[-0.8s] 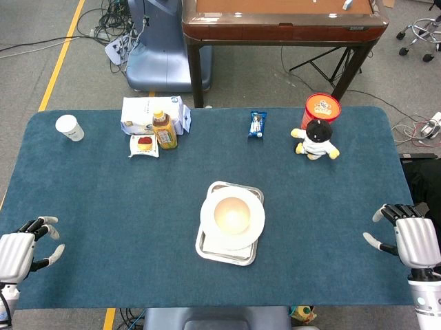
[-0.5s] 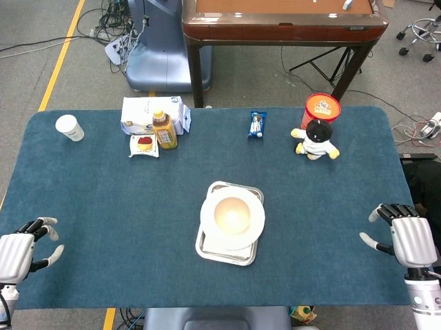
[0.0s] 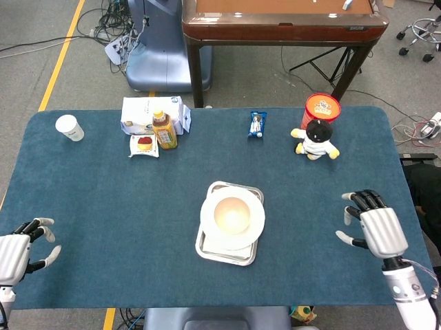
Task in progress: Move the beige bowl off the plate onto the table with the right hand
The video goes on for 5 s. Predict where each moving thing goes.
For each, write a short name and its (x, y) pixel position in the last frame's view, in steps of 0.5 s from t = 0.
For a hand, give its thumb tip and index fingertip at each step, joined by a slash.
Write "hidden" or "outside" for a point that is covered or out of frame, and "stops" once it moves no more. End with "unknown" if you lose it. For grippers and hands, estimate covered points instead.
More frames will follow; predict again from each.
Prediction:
beige bowl: (232, 215) (232, 215) (232, 215) (232, 215) (232, 215) (232, 215) (233, 215) (237, 215) (248, 209) (255, 201) (275, 201)
left robot hand: (60, 246)/(53, 241) (59, 246)/(52, 241) (54, 245)/(48, 240) (52, 244)/(45, 239) (50, 244)/(43, 239) stops
right robot hand: (337, 232)/(347, 224) (307, 228)/(312, 217) (278, 224)/(279, 214) (260, 226)/(259, 219) (252, 228)/(250, 221) (250, 228)/(248, 222) (249, 228)/(246, 223) (249, 227)/(247, 223) (251, 224)/(249, 220) (257, 219)/(255, 216) (275, 220)/(273, 216)

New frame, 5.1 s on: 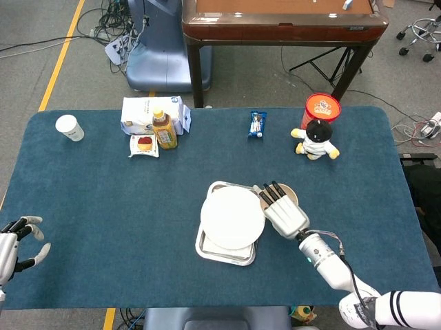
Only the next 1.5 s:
beige bowl: (279, 201) (283, 210) stops
right robot hand: (278, 221)/(277, 217) (279, 228)/(279, 223) (279, 233)/(277, 222) (297, 227)/(297, 212)

